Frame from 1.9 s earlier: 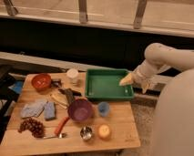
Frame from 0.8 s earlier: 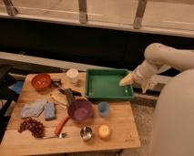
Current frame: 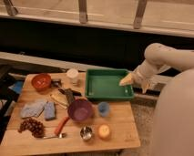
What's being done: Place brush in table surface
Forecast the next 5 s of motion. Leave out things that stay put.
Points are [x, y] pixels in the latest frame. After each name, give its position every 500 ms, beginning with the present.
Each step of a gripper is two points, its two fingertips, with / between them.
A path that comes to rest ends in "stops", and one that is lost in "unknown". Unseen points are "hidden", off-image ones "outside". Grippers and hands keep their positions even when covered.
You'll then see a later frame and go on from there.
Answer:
robot's right gripper: [124, 84]/[144, 91] [122, 86]/[143, 91] [99, 91]/[119, 89] [87, 96]/[108, 91] [87, 94]/[107, 89] [73, 87]/[93, 80] [58, 85]/[77, 77] [61, 87]/[80, 79] [62, 88]/[80, 80] [49, 83]/[67, 76] [47, 83]/[64, 78]

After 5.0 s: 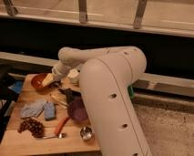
black-handled brush: [65, 88] [65, 88] [65, 88] [65, 88] [65, 88] [65, 89] [63, 91] [61, 92] [61, 91] [61, 81] [62, 76]
robot's right gripper: [47, 83]/[64, 78] [47, 83]/[64, 78] [49, 88]/[65, 82] [53, 89]/[68, 83] [54, 91]/[69, 85] [53, 92]/[68, 87] [58, 91]/[64, 89] [60, 91]/[61, 91] [60, 90]/[60, 90] [59, 80]/[60, 79] [61, 74]/[62, 74]

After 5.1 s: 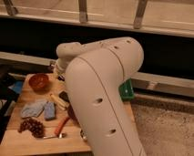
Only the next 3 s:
black-handled brush: [63, 75] [63, 76] [61, 80] [63, 83] [66, 84] [66, 85] [63, 87]
robot's right gripper: [61, 74]/[62, 74] [62, 75]/[63, 75] [58, 77]/[59, 77] [61, 79]/[62, 79] [63, 82]/[66, 81] [58, 83]/[70, 80] [54, 84]/[69, 80]

